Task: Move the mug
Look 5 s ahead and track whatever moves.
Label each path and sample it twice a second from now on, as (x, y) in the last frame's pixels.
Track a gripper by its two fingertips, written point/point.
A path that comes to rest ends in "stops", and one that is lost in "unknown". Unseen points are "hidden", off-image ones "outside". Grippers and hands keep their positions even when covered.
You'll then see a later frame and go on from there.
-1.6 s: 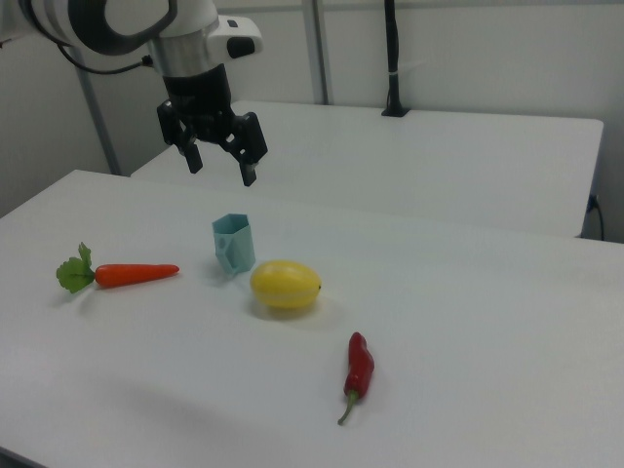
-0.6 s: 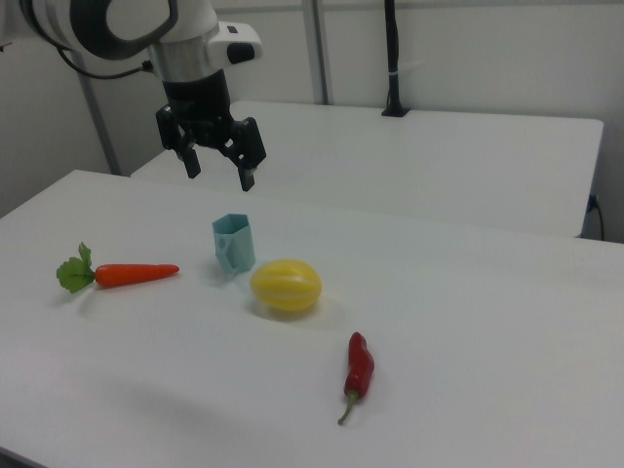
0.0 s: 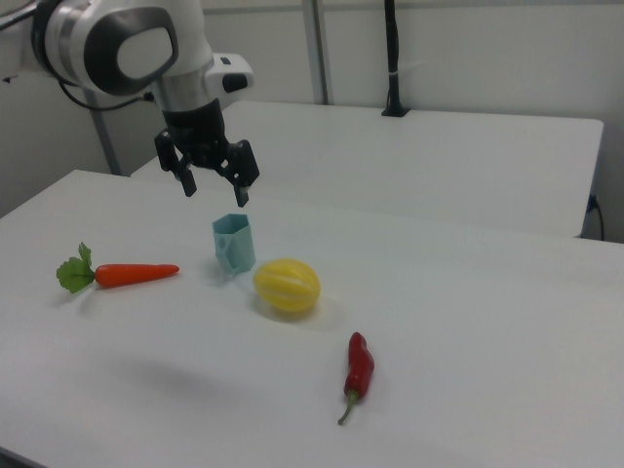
black two-finger gripper: (190, 196)/(242, 206) (193, 208)/(241, 218) (197, 221)/(241, 231) (200, 234)/(240, 243) (204, 246)/(240, 255) (206, 252)/(240, 260) (207, 258)/(241, 266) (213, 262)/(238, 268) (218, 263)/(235, 267) (220, 263)/(235, 266) (220, 255)/(231, 258)

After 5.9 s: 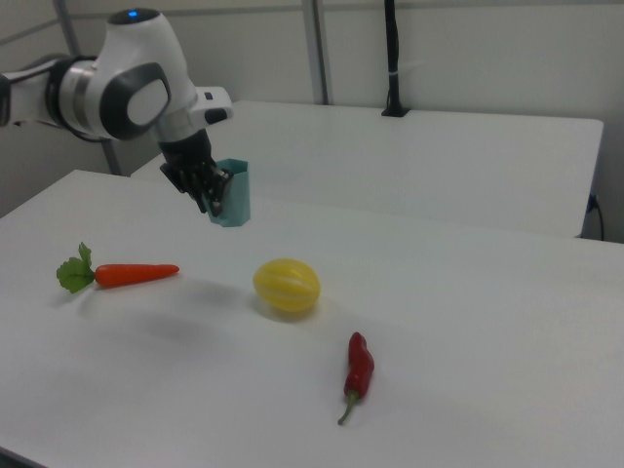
light blue hexagonal mug: (228, 193) (215, 235) (203, 276) (190, 318) (199, 333) (198, 337) (197, 341) stops
black two-finger gripper: (204, 213)/(216, 216) (190, 253)/(203, 257) (176, 294)/(190, 298) (163, 335)/(177, 339) (175, 353)/(189, 357) (164, 335)/(192, 344) (152, 314)/(195, 328) (134, 257)/(184, 273) (131, 203)/(181, 217) (152, 188)/(202, 201) (164, 180)/(213, 192)

